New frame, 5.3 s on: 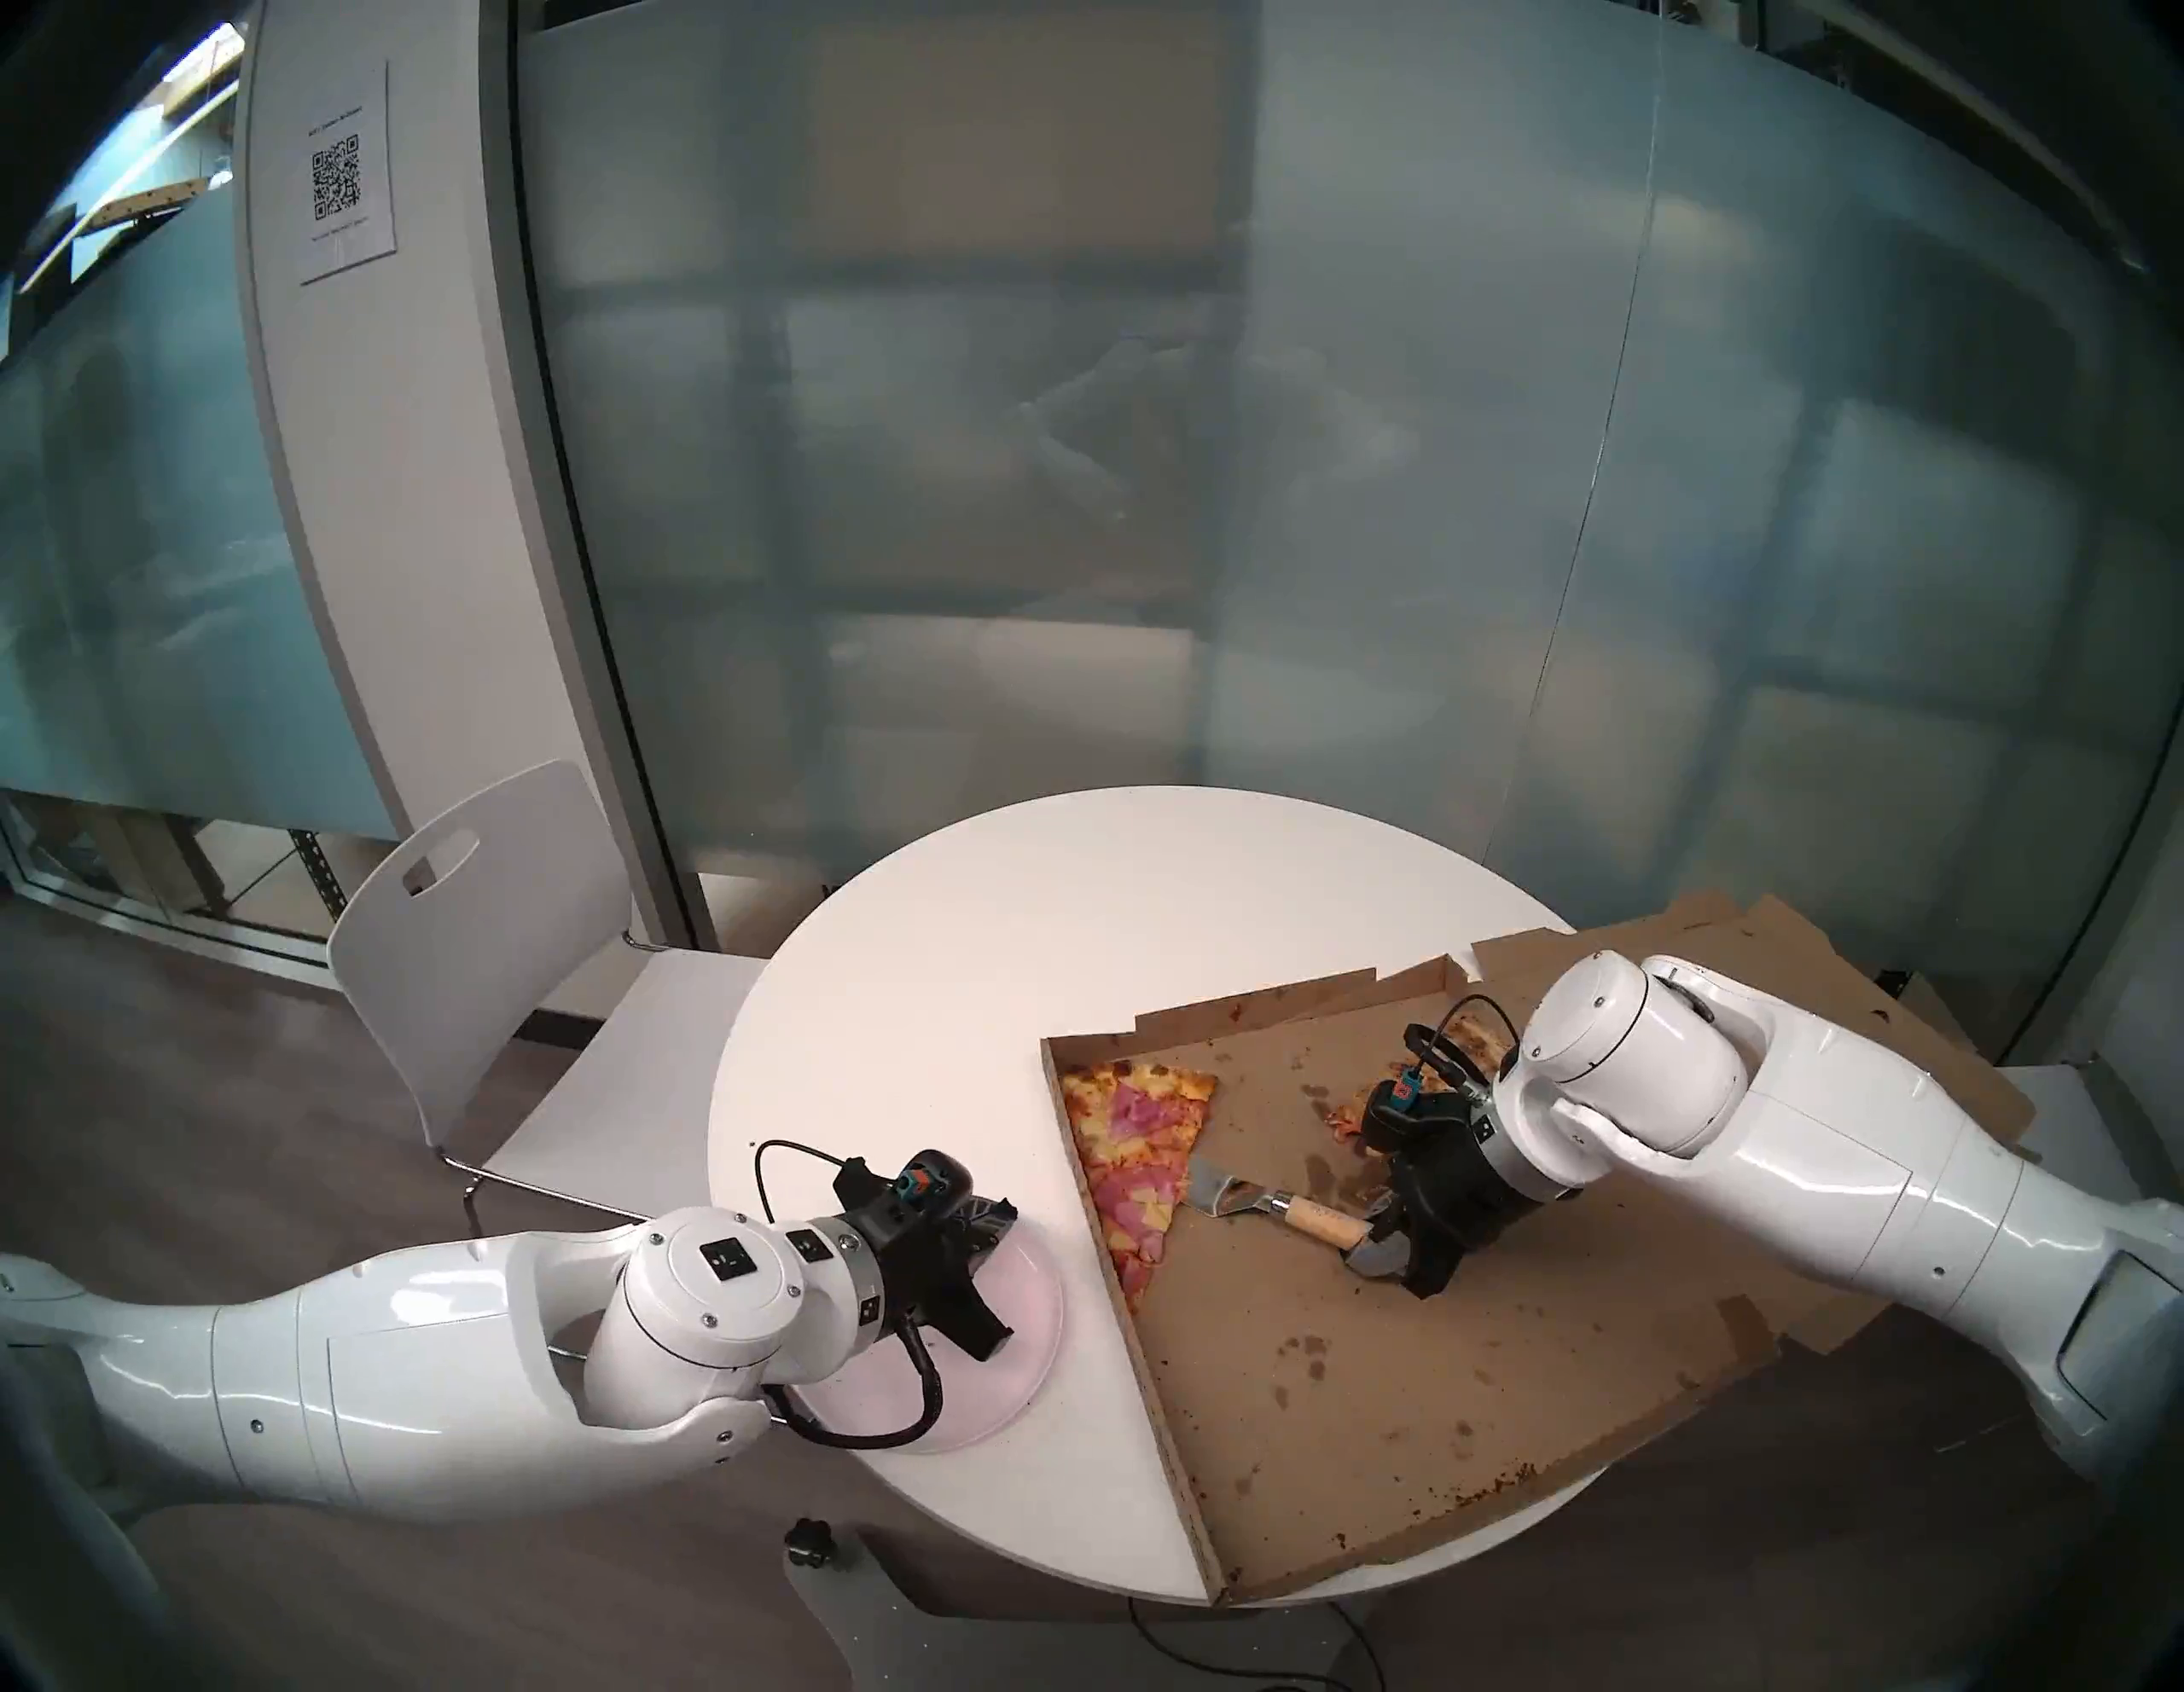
metal spatula with wooden handle: (1225, 1197) (1227, 1191) (1225, 1184) (1231, 1193) (1240, 1188) (1236, 1165) (1216, 1148) (1171, 1154) (1116, 1175) (1061, 1215) (1039, 1253)
ham and pineapple pizza slice: (1136, 1163) (1135, 1161) (1133, 1156) (1134, 1156) (1143, 1150) (1141, 1130) (1121, 1109) (1075, 1119) (1019, 1147) (961, 1193) (936, 1235)
robot's left gripper: (1007, 1207)/(1009, 1210) (989, 1197)/(991, 1200) (971, 1189)/(974, 1192) (946, 1162)/(949, 1164) (924, 1134)/(926, 1137) (912, 1130)/(915, 1133) (889, 1108)/(892, 1110) (802, 1070)/(805, 1072) (777, 1061)/(780, 1062) (759, 1047)/(762, 1049) (753, 1048)/(756, 1049)
robot's right gripper: (1350, 1245)/(1346, 1258) (1353, 1226)/(1348, 1240) (1347, 1229)/(1342, 1243) (1352, 1250)/(1346, 1264) (1367, 1244)/(1361, 1258) (1372, 1230)/(1366, 1244) (1354, 1211)/(1348, 1226) (1321, 1214)/(1315, 1229) (1262, 1233)/(1257, 1250) (1210, 1264)/(1205, 1281) (1191, 1306)/(1186, 1324)

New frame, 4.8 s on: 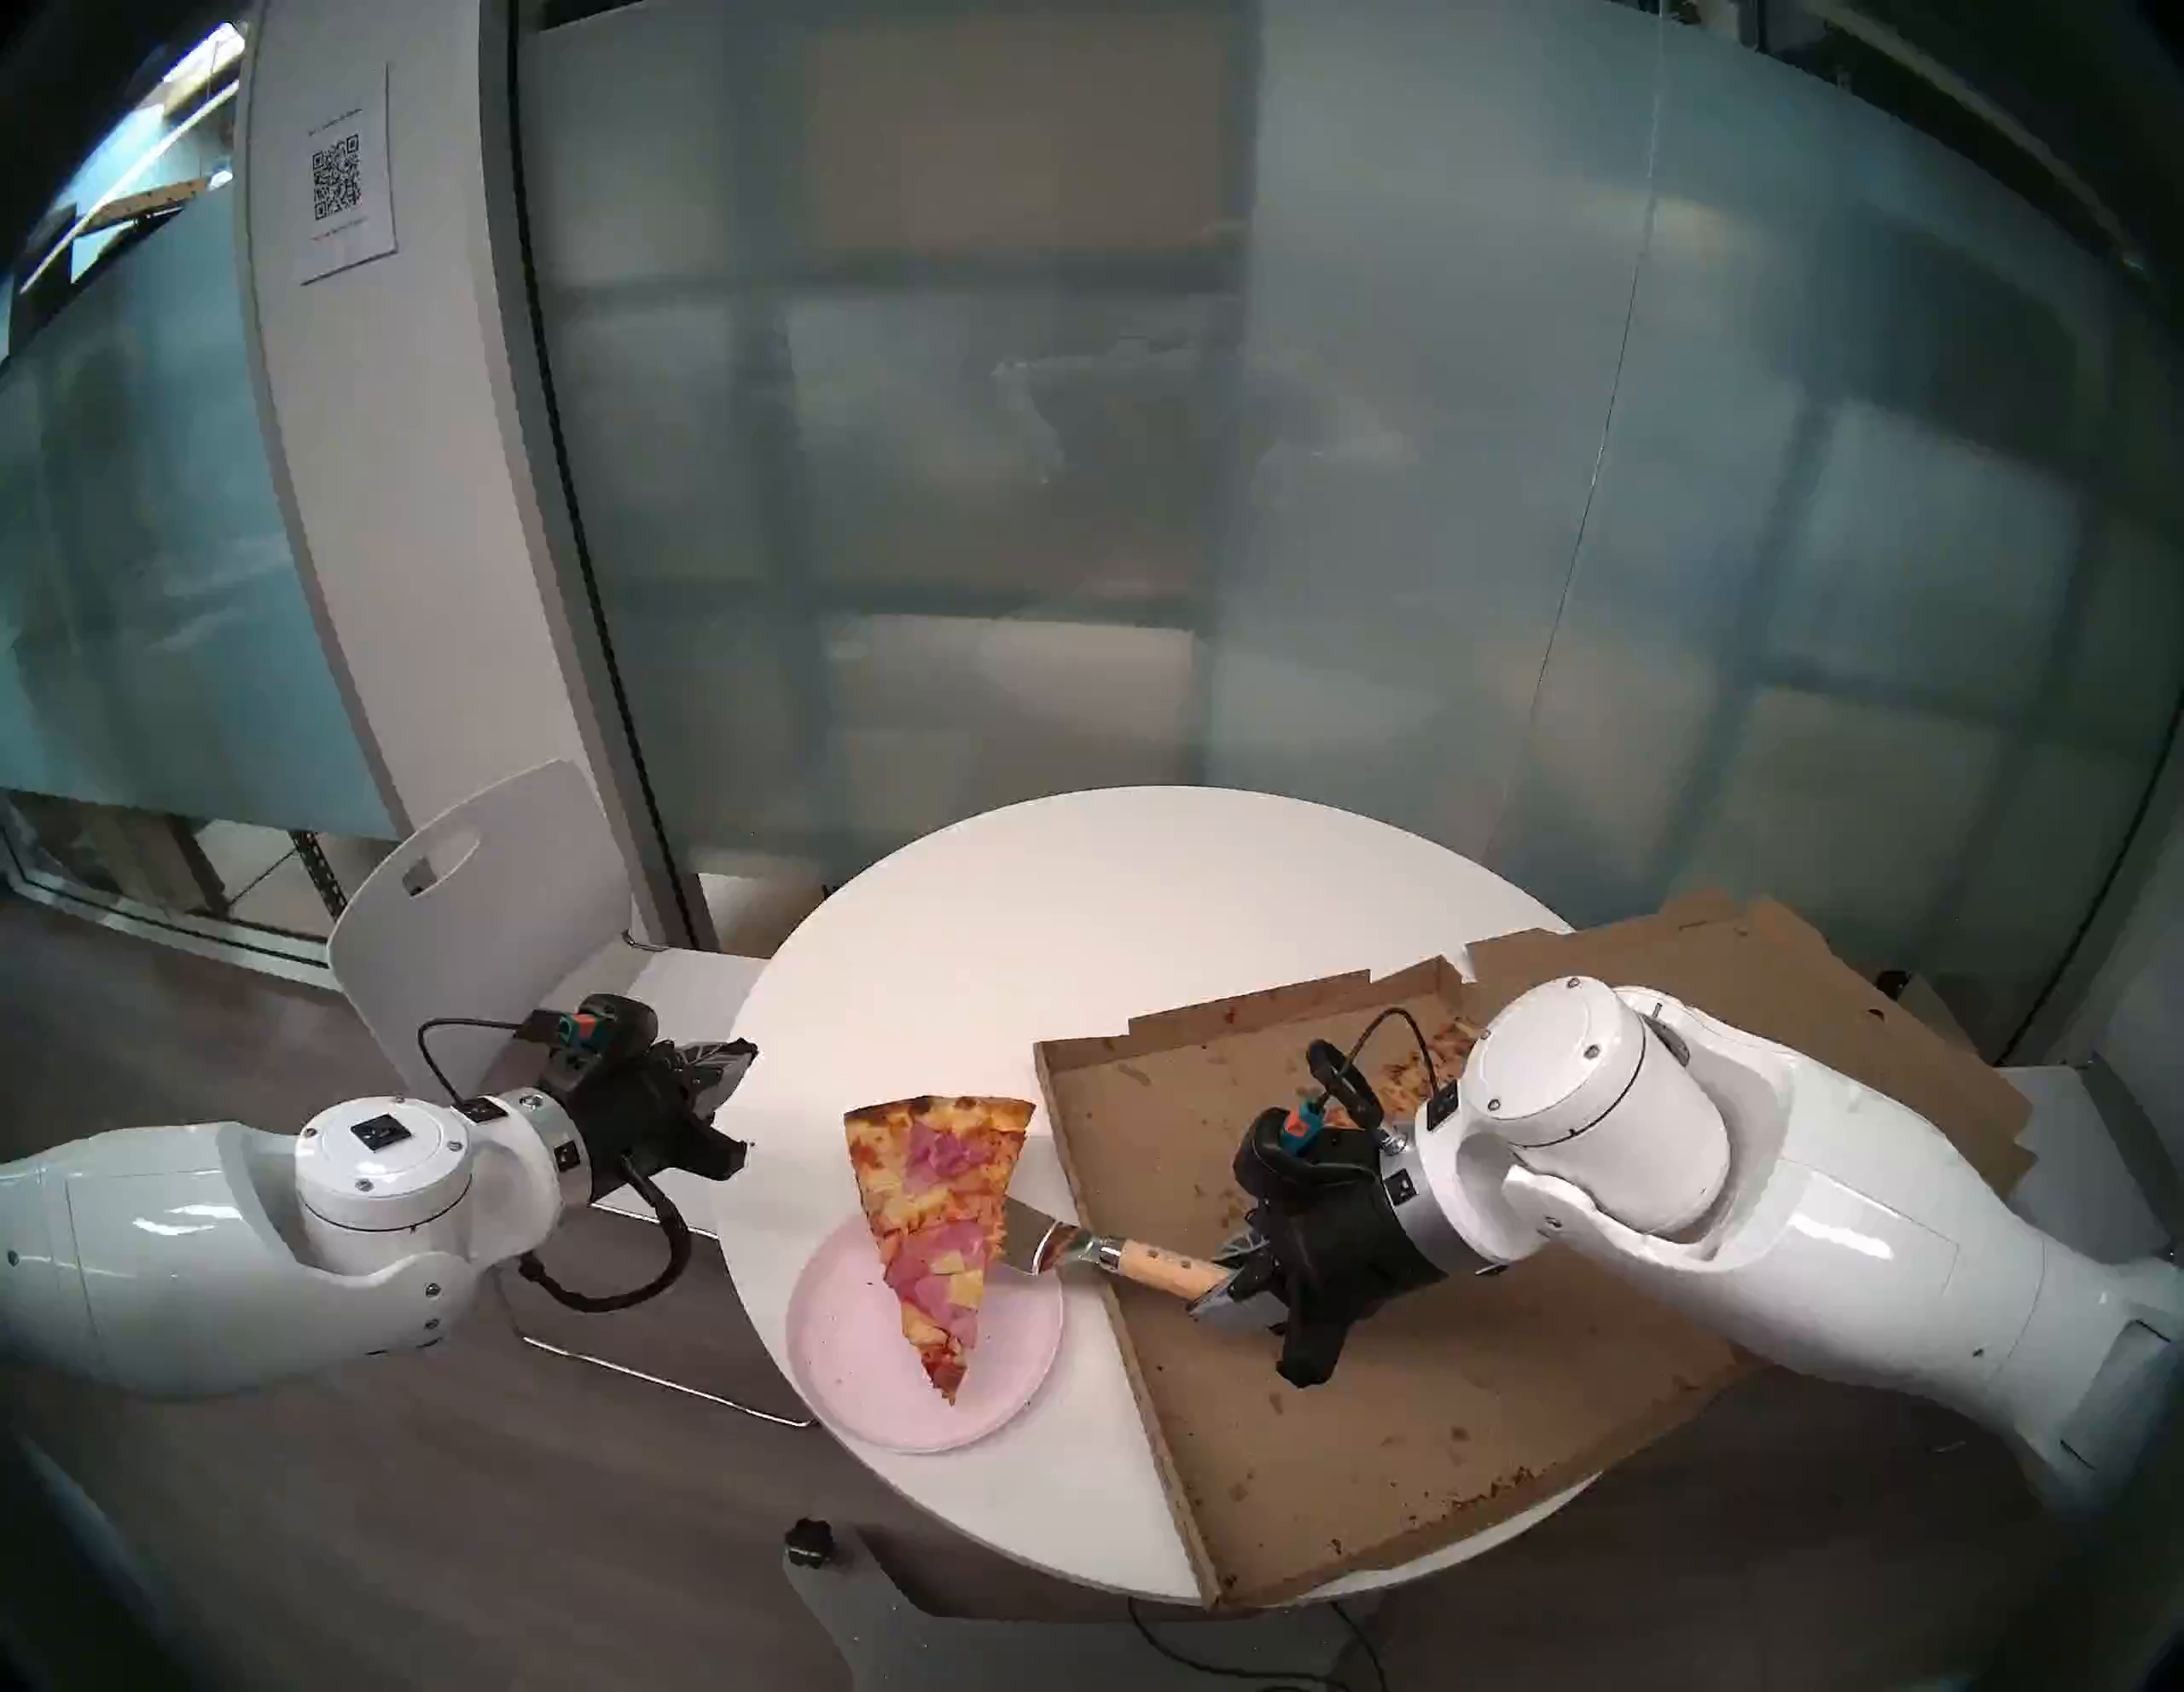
metal spatula with wooden handle: (1041, 1242) (1035, 1270) (1050, 1300) (1061, 1307) (1068, 1307) (1061, 1262) (1071, 1249) (1113, 1225) (1172, 1222) (1239, 1251) (1296, 1245)
ham and pineapple pizza slice: (938, 1221) (933, 1255) (940, 1279) (945, 1287) (949, 1293) (925, 1283) (897, 1289) stops
robot's left gripper: (746, 1047)/(750, 1049) (759, 1048)/(762, 1050) (765, 1054)/(768, 1055) (770, 1057)/(774, 1058) (774, 1057)/(777, 1058) (769, 1054)/(772, 1056) (770, 1054)/(773, 1055) (781, 1050)/(783, 1051) (797, 1030)/(800, 1032) (850, 995)/(854, 996) (876, 979)/(880, 981)
robot's right gripper: (1195, 1289)/(1191, 1307) (1188, 1314)/(1183, 1332) (1204, 1333)/(1201, 1352) (1222, 1301)/(1220, 1321) (1225, 1312)/(1225, 1333) (1215, 1264)/(1215, 1284) (1226, 1248)/(1226, 1268) (1273, 1233)/(1273, 1253) (1333, 1233)/(1332, 1254) (1404, 1293)/(1402, 1312) (1450, 1299)/(1446, 1317)

